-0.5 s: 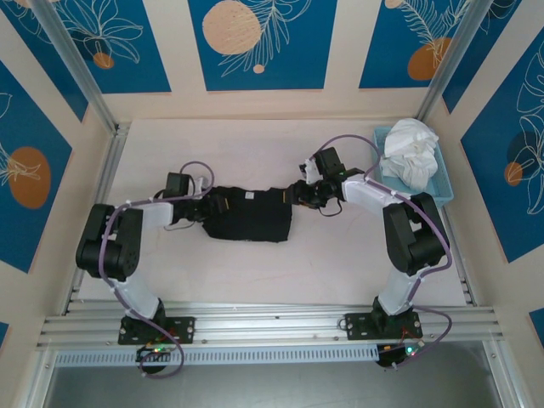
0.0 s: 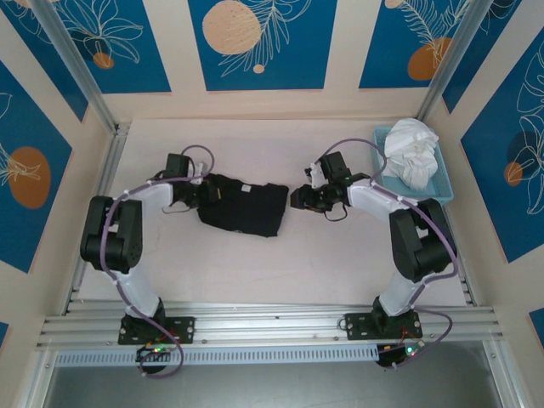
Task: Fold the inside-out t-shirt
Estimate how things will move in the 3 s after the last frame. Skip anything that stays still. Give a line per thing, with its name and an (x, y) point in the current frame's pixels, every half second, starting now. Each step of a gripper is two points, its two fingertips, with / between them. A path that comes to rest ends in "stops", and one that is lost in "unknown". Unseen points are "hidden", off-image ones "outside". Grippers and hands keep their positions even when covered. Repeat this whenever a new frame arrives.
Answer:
black t-shirt: (242, 206) (189, 194) (139, 184) stops
robot's left gripper: (217, 197)/(218, 197) (142, 164)/(144, 164) (96, 159)/(121, 163) (117, 185)/(147, 173) (133, 208)/(162, 199) (142, 199)/(171, 193) (158, 197)/(187, 196)
robot's right gripper: (291, 204)/(302, 206) (295, 201)/(308, 201) (297, 197)/(317, 196) (324, 181)/(355, 179) (351, 200)/(381, 200) (346, 190)/(374, 190) (345, 189)/(372, 189)

